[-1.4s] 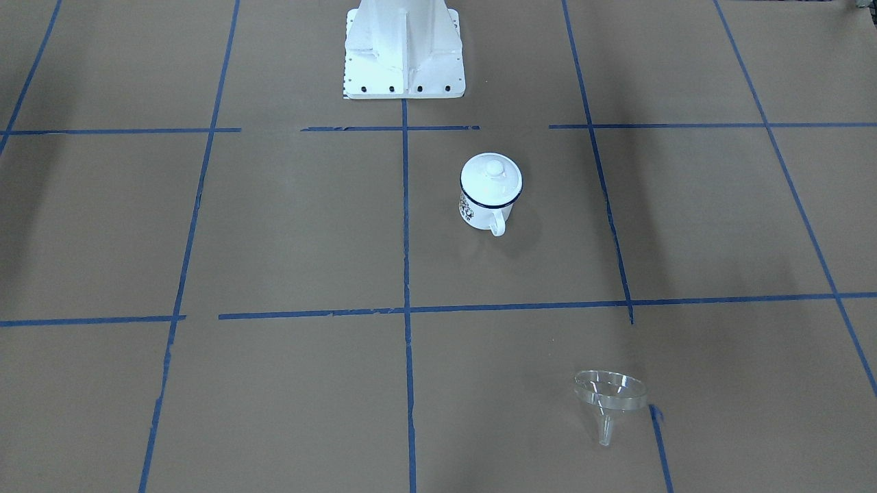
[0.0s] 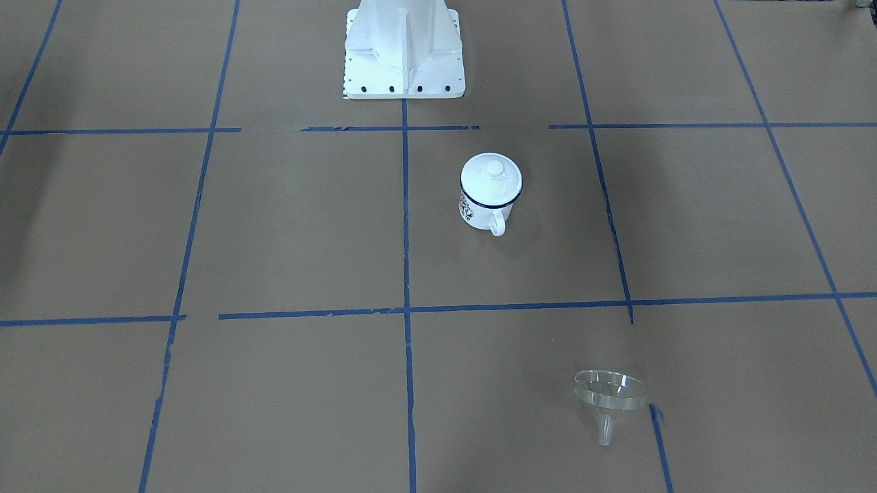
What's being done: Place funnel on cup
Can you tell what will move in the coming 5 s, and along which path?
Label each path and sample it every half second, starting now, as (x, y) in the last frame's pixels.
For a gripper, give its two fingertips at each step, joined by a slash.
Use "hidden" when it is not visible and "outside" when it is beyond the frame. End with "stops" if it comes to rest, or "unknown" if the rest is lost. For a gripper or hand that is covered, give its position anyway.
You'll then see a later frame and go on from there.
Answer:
white round lid with knob: (491, 178) (491, 178) (491, 178) (491, 178) (491, 178) (491, 178) (491, 178) (491, 178) (517, 165) (552, 148) (580, 146)
robot's left gripper: outside (850, 190)/(801, 176) (655, 174)/(610, 168) (550, 172)/(503, 180) (529, 173)/(484, 185) (521, 169)/(475, 181) (518, 168)/(473, 179) (512, 169)/(477, 177) (506, 170)/(488, 174) (531, 152)/(511, 155) (608, 127)/(588, 128)

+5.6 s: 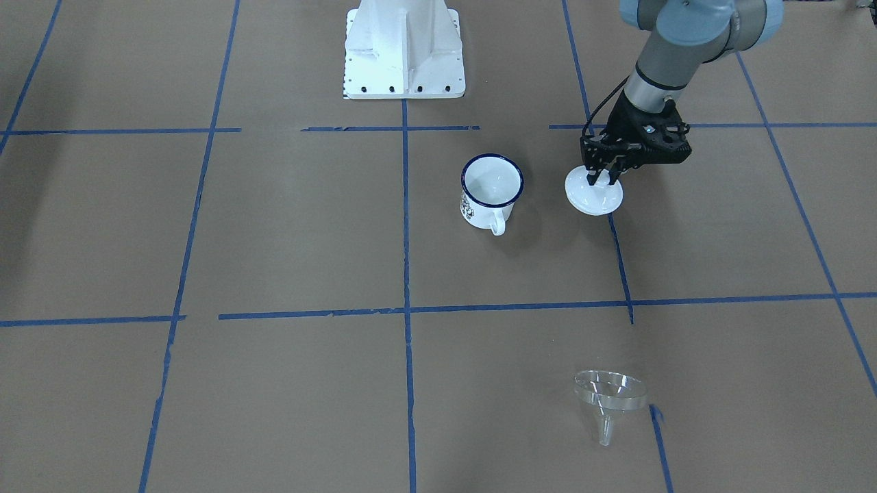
white round lid with knob: (593, 190) (582, 194) stops
robot's left gripper: (607, 183)/(590, 184) (590, 191)/(574, 191) (589, 191)/(573, 192) (591, 191)/(568, 192) (598, 191)/(555, 194) (594, 215)/(564, 231) (587, 270)/(586, 295) (611, 339)/(621, 369) (620, 377)/(632, 411) (617, 386)/(627, 419) (618, 398)/(622, 419)

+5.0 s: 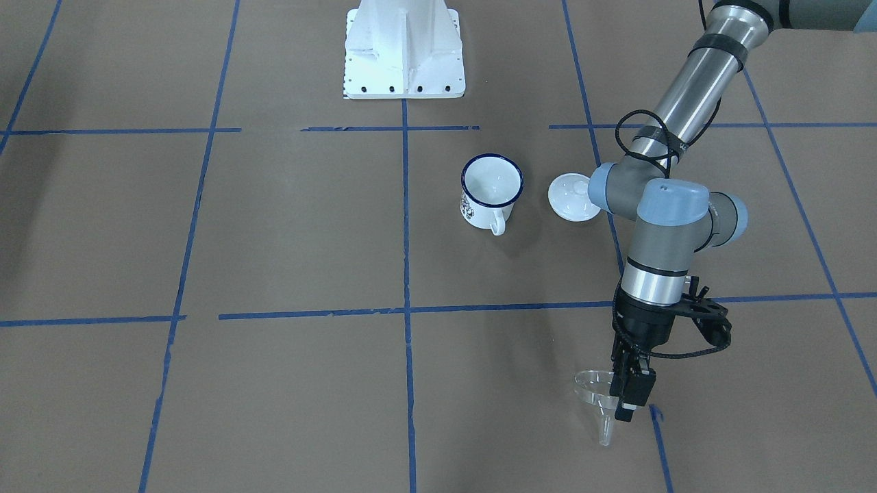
clear funnel: (608, 397) (610, 390) (612, 380) (604, 313) (595, 245) (579, 192) (541, 178) (503, 165) (494, 169) (494, 176) (494, 177)
robot's left gripper: (618, 398)/(622, 419) (615, 409)/(616, 410) (620, 398)/(620, 399) (615, 307)/(615, 309) (565, 209)/(563, 210) (515, 187)/(512, 189) (478, 178)/(475, 180) (471, 177)/(469, 178) (468, 184)/(466, 185) (469, 191)/(466, 192) (475, 191)/(469, 193)

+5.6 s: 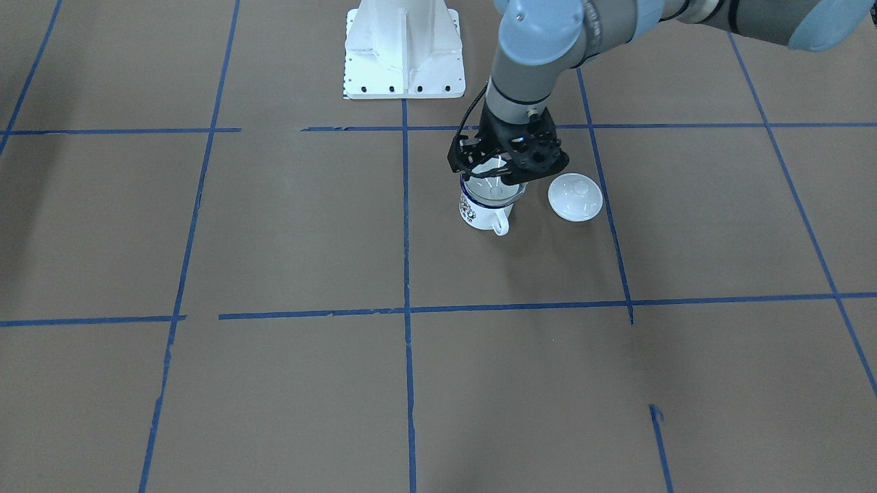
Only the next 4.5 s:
robot's left gripper: (516, 167)/(467, 179) (659, 181)/(601, 180) outside/(828, 179) outside stops

